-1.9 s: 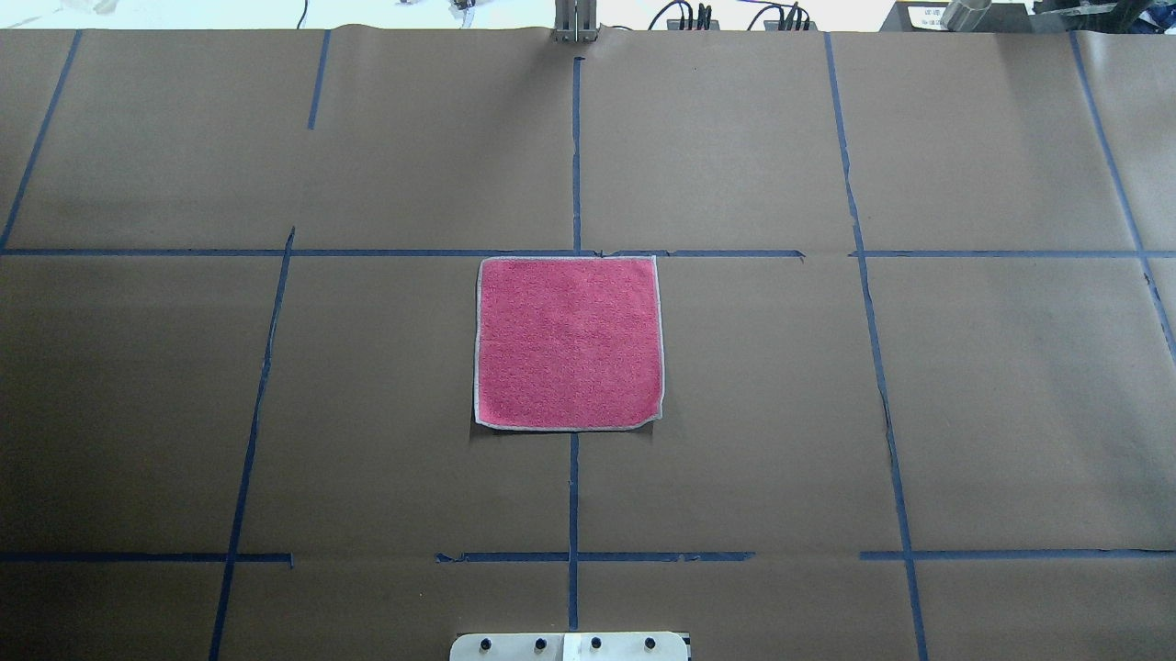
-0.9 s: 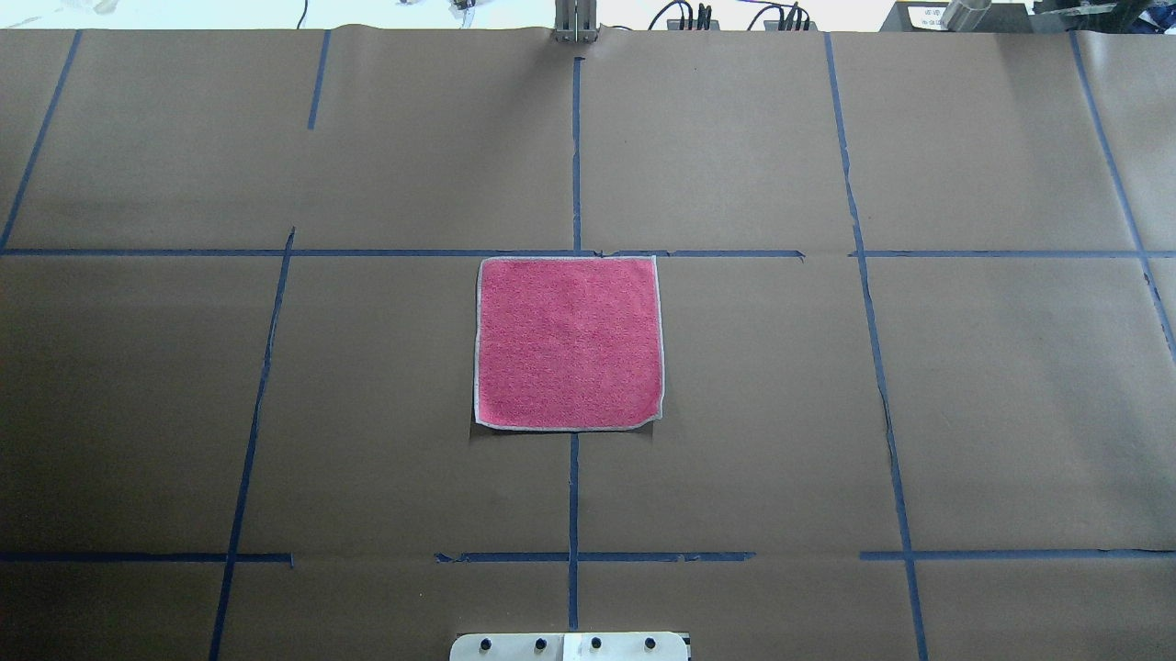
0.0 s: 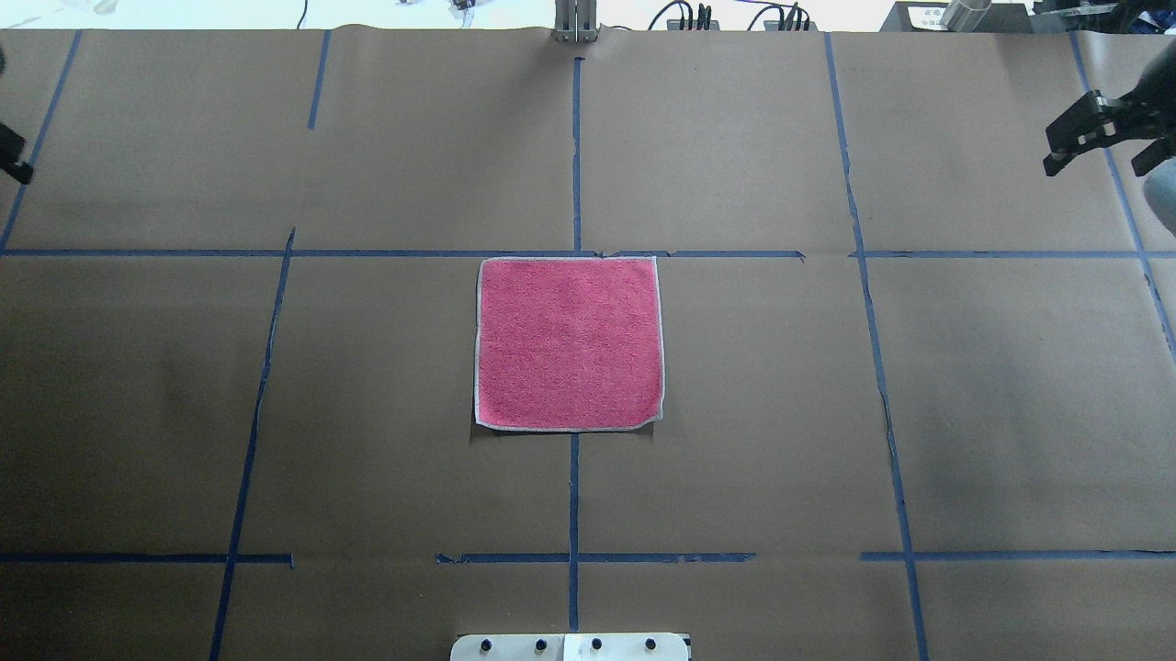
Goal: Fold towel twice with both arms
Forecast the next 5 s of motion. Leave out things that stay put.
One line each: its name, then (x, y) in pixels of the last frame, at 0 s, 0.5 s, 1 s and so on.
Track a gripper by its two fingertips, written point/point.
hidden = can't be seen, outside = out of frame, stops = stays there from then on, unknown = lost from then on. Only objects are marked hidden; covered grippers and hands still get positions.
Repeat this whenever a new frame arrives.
robot's left gripper: outside/(31, 179) (198, 191)/(271, 181) (370, 259)/(440, 230) (446, 346)/(510, 305) (462, 415)/(520, 368) (444, 434)/(501, 389) (449, 457)/(506, 413) (448, 453)/(504, 411) (446, 447)/(503, 406) (452, 443)/(503, 408) (462, 438)/(496, 414)
robot's right gripper: (1045, 174)/(1126, 173) (895, 188)/(978, 197) (804, 243)/(884, 262) (733, 308)/(806, 336) (675, 354)/(745, 381) (643, 369)/(711, 394) (633, 390)/(698, 414) stops

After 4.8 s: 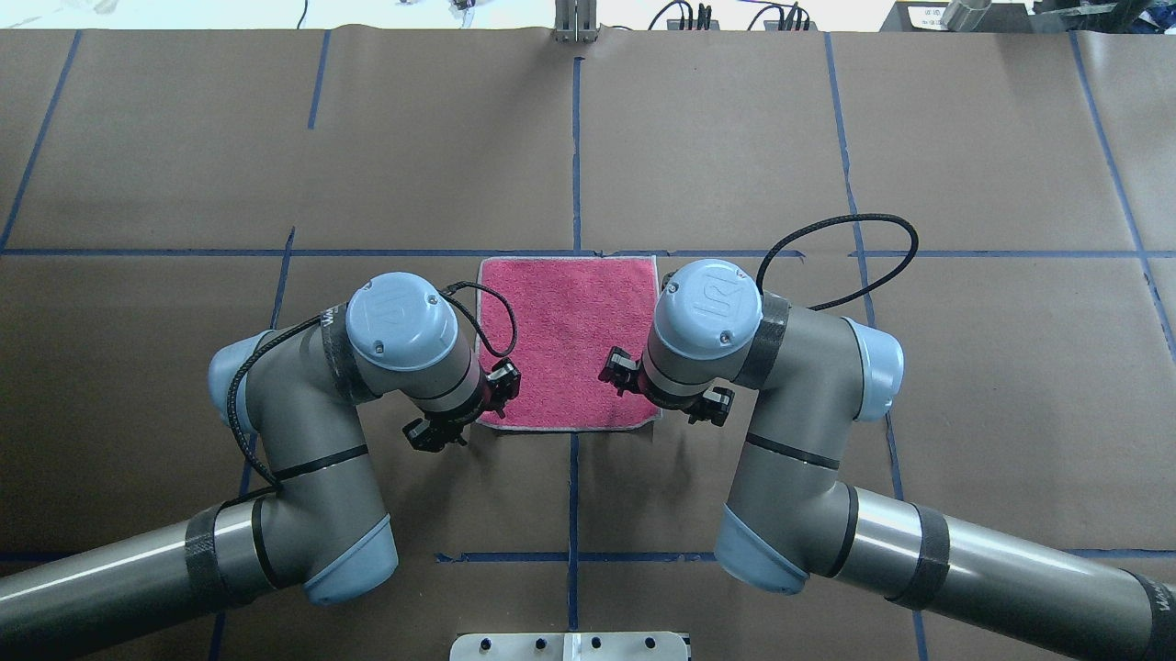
robot's left gripper: (460, 439)/(498, 413) (469, 434)/(492, 418) (474, 431)/(488, 421) (480, 427)/(483, 425) (484, 426)/(484, 425) (485, 425)/(485, 425) (484, 424)/(485, 423) (483, 422)/(484, 421) (483, 420)/(483, 419) (483, 418)/(483, 417) (489, 398)/(490, 398)
robot's right gripper: (626, 391)/(690, 415) (626, 390)/(690, 415) (625, 391)/(690, 416) (624, 391)/(689, 416) (624, 390)/(689, 415) (627, 393)/(691, 419) (634, 397)/(693, 422) (649, 405)/(677, 418) (658, 411)/(665, 414) (661, 409)/(662, 409) (666, 389)/(667, 389)

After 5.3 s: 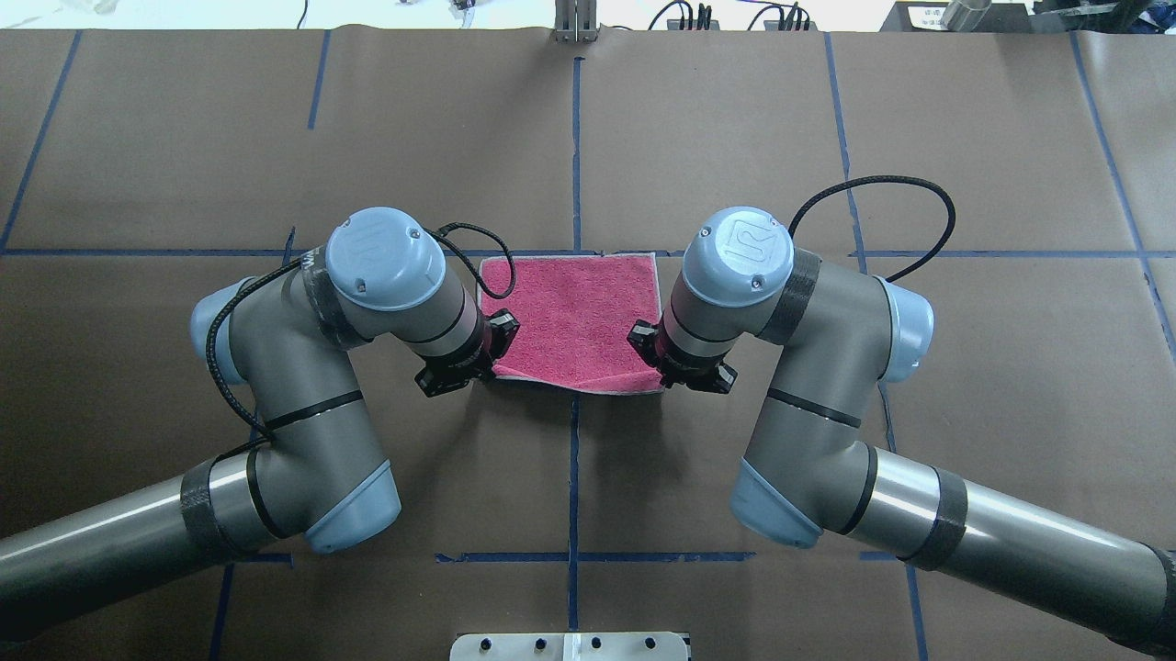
pink and gray towel: (570, 323) (570, 316) (570, 314) (568, 309) (568, 305) (568, 301) stops
robot's left gripper: (486, 374)/(486, 374) (479, 357)/(480, 356) (481, 348)/(482, 348) (479, 324)/(480, 323) (481, 302)/(482, 302) (484, 289)/(485, 288) (480, 277)/(480, 276) (480, 273)/(480, 272) (481, 271)/(481, 271) (460, 269)/(484, 239) (415, 256)/(460, 208)
robot's right gripper: (668, 380)/(669, 380) (665, 369)/(666, 369) (656, 353)/(656, 354) (657, 330)/(658, 330) (662, 305)/(662, 306) (655, 293)/(656, 294) (656, 284)/(657, 284) (656, 281)/(657, 282) (657, 281)/(659, 282) (659, 258)/(690, 278) (700, 217)/(755, 250)

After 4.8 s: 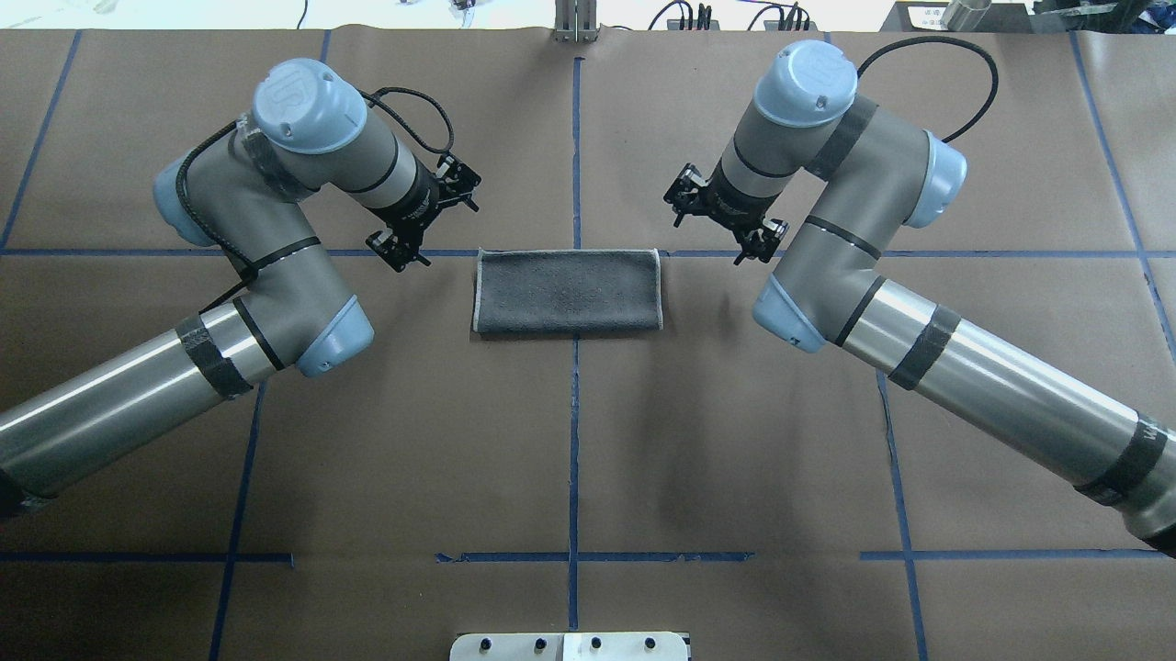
robot's left gripper: (428, 261)/(471, 212) (405, 256)/(454, 212) (424, 288)/(477, 250) (445, 324)/(499, 298) (457, 328)/(493, 312) (464, 339)/(496, 325) (472, 343)/(495, 334) (477, 342)/(492, 336) (483, 338)/(489, 335) (486, 330)/(487, 329) (490, 307)/(491, 307)
robot's right gripper: (680, 227)/(733, 261) (737, 209)/(794, 241) (757, 204)/(815, 237) (761, 205)/(818, 238) (761, 206)/(818, 238) (760, 206)/(817, 239) (759, 206)/(817, 239) (759, 204)/(817, 237) (759, 204)/(818, 237) stops

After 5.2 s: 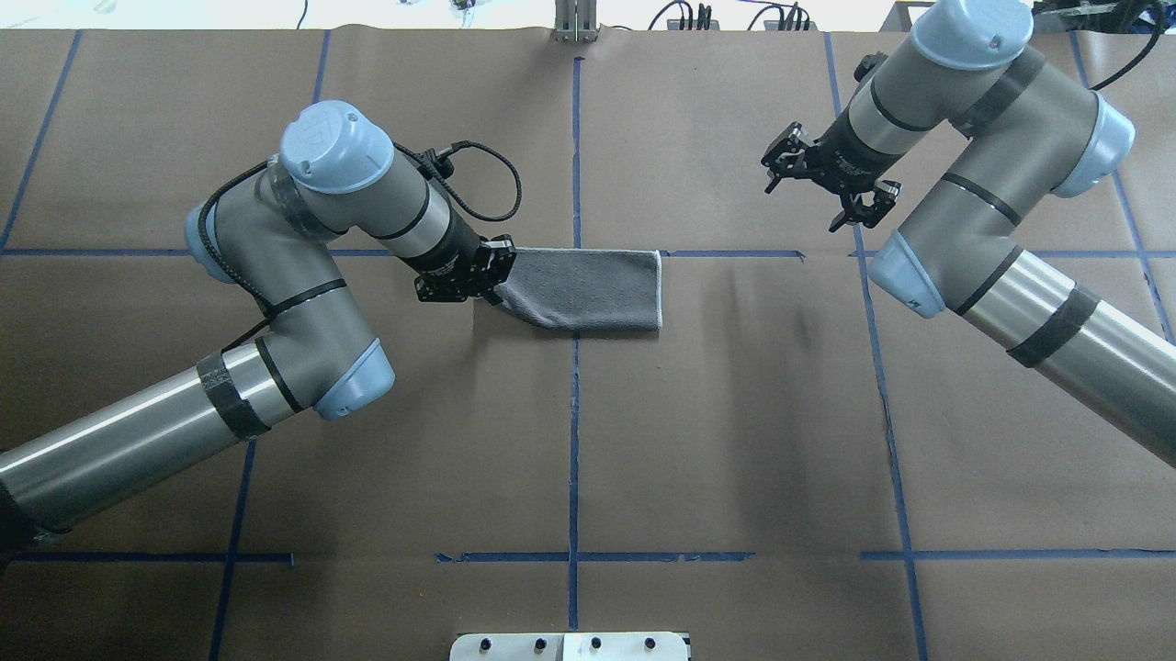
pink and gray towel: (577, 290) (595, 290) (604, 292) (613, 292) stops
robot's left gripper: (496, 300)/(498, 299) (536, 278)/(537, 277) (585, 262)/(586, 261) (610, 290)/(611, 290) (627, 311)/(628, 311) (647, 319)/(649, 319) (645, 320)/(661, 323) (571, 288)/(631, 299) (435, 257)/(502, 268) (224, 218)/(297, 234) outside/(48, 204)
robot's right gripper: (771, 191)/(829, 226) (811, 185)/(871, 219) (841, 188)/(902, 220) (858, 190)/(919, 222) (865, 197)/(926, 229) (867, 199)/(928, 232) (866, 200)/(928, 232) (870, 194)/(932, 227) (885, 173)/(947, 206) (984, 172)/(1051, 193) (1111, 196)/outside

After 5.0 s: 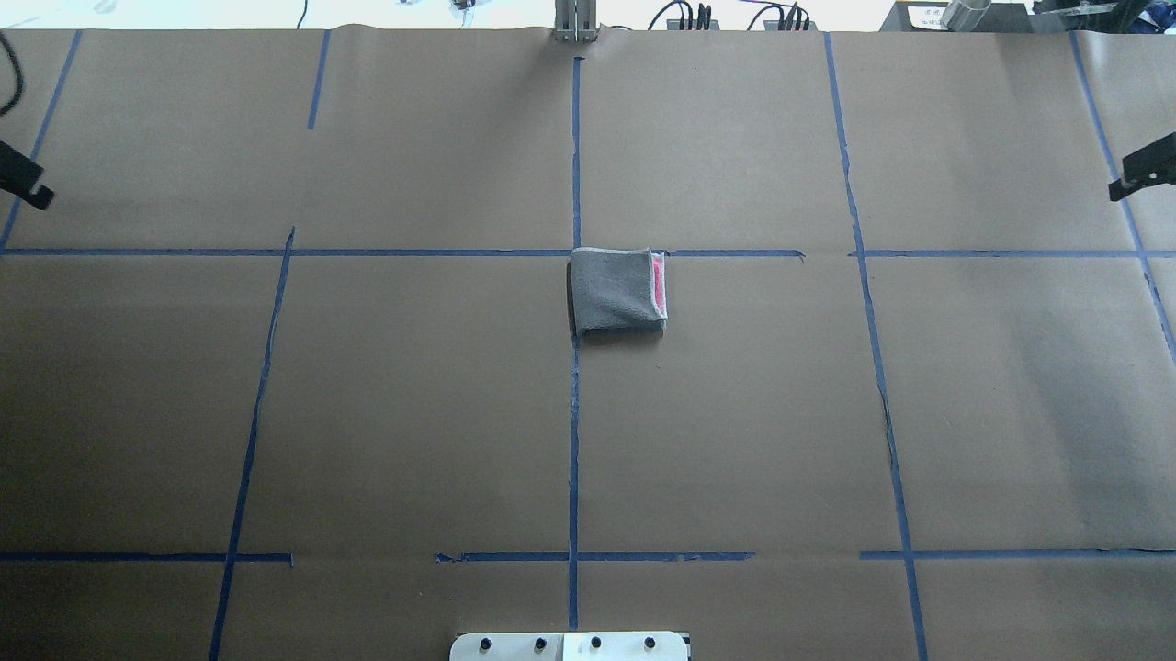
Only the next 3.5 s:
robot's left gripper: outside/(48, 204) outside outside outside outside outside outside outside
robot's right gripper: (1111, 196)/outside outside outside outside outside outside outside outside

